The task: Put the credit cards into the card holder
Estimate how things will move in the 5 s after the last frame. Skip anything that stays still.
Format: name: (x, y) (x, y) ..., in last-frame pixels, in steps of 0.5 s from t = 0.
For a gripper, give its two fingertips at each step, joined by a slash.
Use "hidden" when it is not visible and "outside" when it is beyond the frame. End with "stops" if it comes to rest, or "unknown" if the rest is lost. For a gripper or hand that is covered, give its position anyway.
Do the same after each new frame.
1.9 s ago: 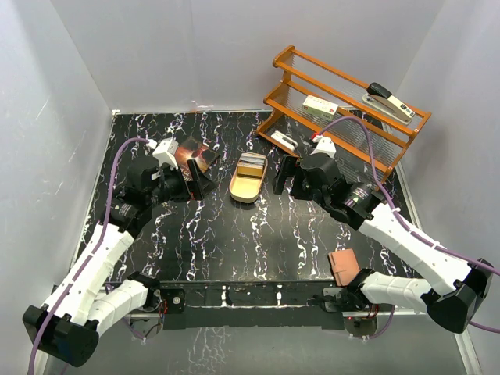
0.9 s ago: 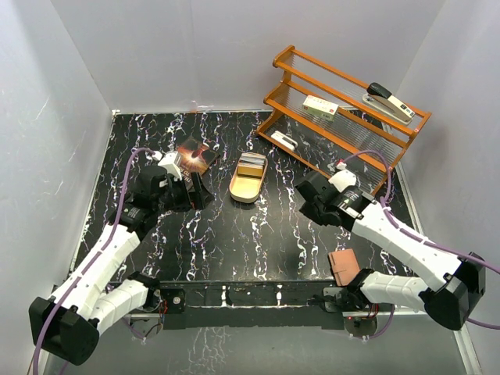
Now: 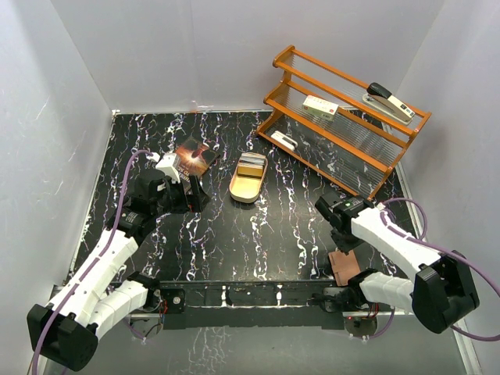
brown leather card holder: (345, 267) (345, 267) (345, 267) (345, 268) (345, 268) (345, 268) (345, 268) (345, 268) (345, 269) (341, 264) (326, 253)
robot's right gripper: (344, 248)/(345, 249) (340, 240)/(344, 249) (343, 245)/(347, 252) (342, 248)/(347, 256) (338, 244)/(341, 250) (338, 229)/(346, 246) (344, 242)/(352, 254) (341, 246)/(348, 257) (342, 251)/(348, 258) (344, 255)/(345, 257) (323, 235)/(325, 237)

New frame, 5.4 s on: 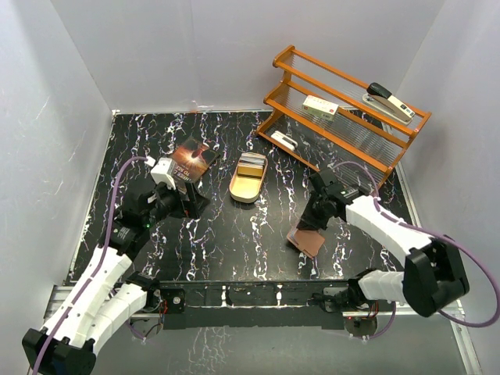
brown leather card holder: (305, 240) (282, 251) (258, 262) (245, 257) (245, 244) (245, 241) (245, 241) (245, 241) (246, 240) (240, 240) (230, 238)
robot's left gripper: (185, 196)/(209, 199) (212, 189)/(226, 207) (215, 195)/(227, 215) (204, 192)/(221, 207) (193, 194)/(214, 199) (184, 193)/(208, 195) (184, 197)/(207, 197) (195, 209)/(213, 204) (205, 222)/(221, 215) (211, 229)/(225, 221) (212, 232)/(227, 224)
robot's right gripper: (299, 226)/(300, 227) (284, 228)/(285, 228) (261, 247)/(262, 247) (245, 245)/(246, 245) (251, 224)/(257, 221) (250, 216)/(262, 215) (242, 236)/(253, 233) (245, 239)/(253, 237) (252, 237)/(254, 236) (249, 237)/(251, 236) (235, 234)/(237, 233)

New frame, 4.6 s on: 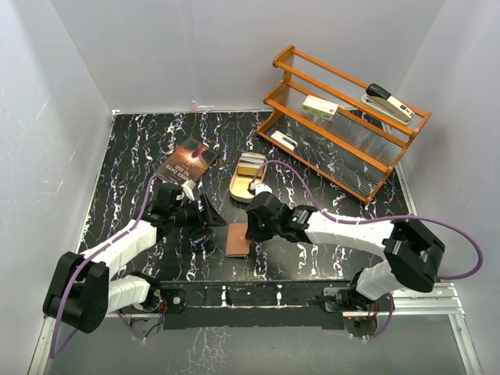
brown leather card holder: (238, 240) (227, 238) (227, 240) (229, 242) (234, 242) (239, 242) (243, 242) (245, 241) (247, 241) (247, 241) (247, 236)
robot's left gripper: (212, 231)/(225, 223) (213, 232)/(227, 223) (213, 233)/(227, 225) (214, 234)/(225, 228) (214, 234)/(226, 227) (211, 237)/(225, 229) (219, 237)/(229, 230) (226, 228)/(233, 221) (231, 232)/(238, 228) (231, 233)/(232, 232) (230, 228)/(231, 228)
robot's right gripper: (247, 236)/(248, 236) (232, 233)/(234, 232) (238, 230)/(240, 230) (257, 234)/(259, 233) (269, 237)/(271, 237) (275, 239)/(277, 239) (275, 240)/(277, 241) (275, 241)/(277, 241) (274, 241)/(276, 241) (266, 232)/(275, 232) (242, 231)/(255, 231)

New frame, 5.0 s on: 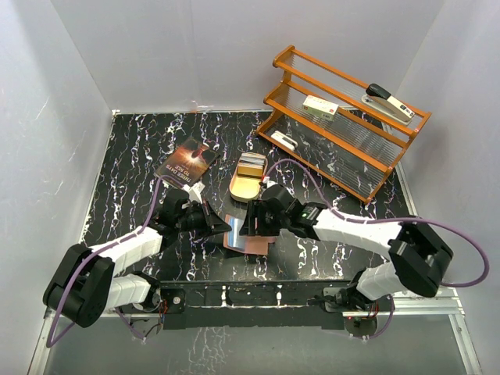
robot's left gripper: (230, 228)/(231, 228) (230, 228)/(231, 227) (230, 228)/(231, 228) (228, 230)/(229, 229) (227, 231)/(228, 231) (227, 231)/(228, 230) (227, 231)/(228, 230) (226, 232)/(227, 231) (225, 232)/(227, 231) (222, 236)/(230, 232) (226, 230)/(227, 230)
robot's right gripper: (241, 232)/(254, 232) (234, 238)/(249, 238) (233, 238)/(249, 238) (240, 237)/(258, 236) (245, 225)/(259, 224) (230, 232)/(247, 231) (230, 238)/(246, 237) (233, 236)/(250, 234) (244, 235)/(259, 234) (248, 235)/(262, 234) (249, 230)/(262, 228)

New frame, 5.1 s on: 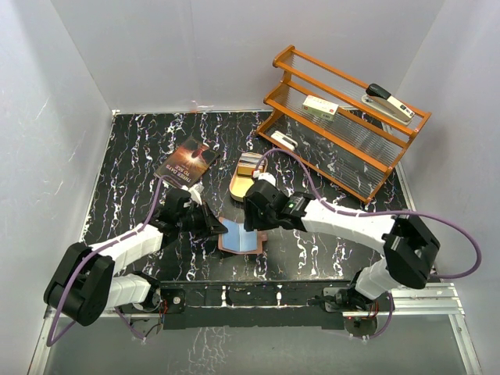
robot's right gripper: (246, 226)/(258, 224) (237, 229)/(243, 228) (249, 239)/(254, 238) (247, 234)/(254, 232) (229, 186)/(237, 180) (234, 174)/(244, 161) (244, 173)/(252, 161) (251, 170)/(258, 158) (252, 167)/(257, 159) stops

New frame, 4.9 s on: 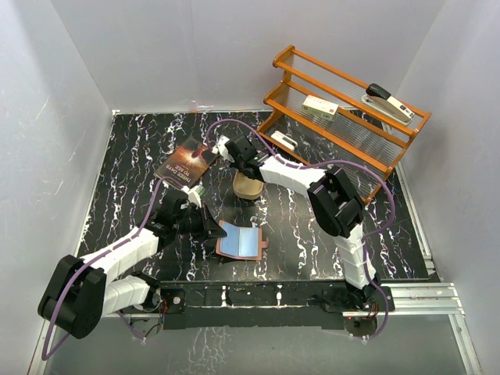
gold credit card with black stripe: hidden hidden hidden hidden (251, 229) (255, 236) (257, 240) (253, 237) (246, 234) stops
robot's right gripper: (255, 164)/(257, 161) (249, 171)/(250, 170) (247, 170)/(248, 168) (253, 186)/(254, 185) (254, 230)/(256, 230) (259, 237)/(260, 237) (263, 238)/(265, 238) (256, 235)/(257, 235) (247, 230)/(249, 230) (250, 235)/(251, 235) (250, 235)/(252, 235)

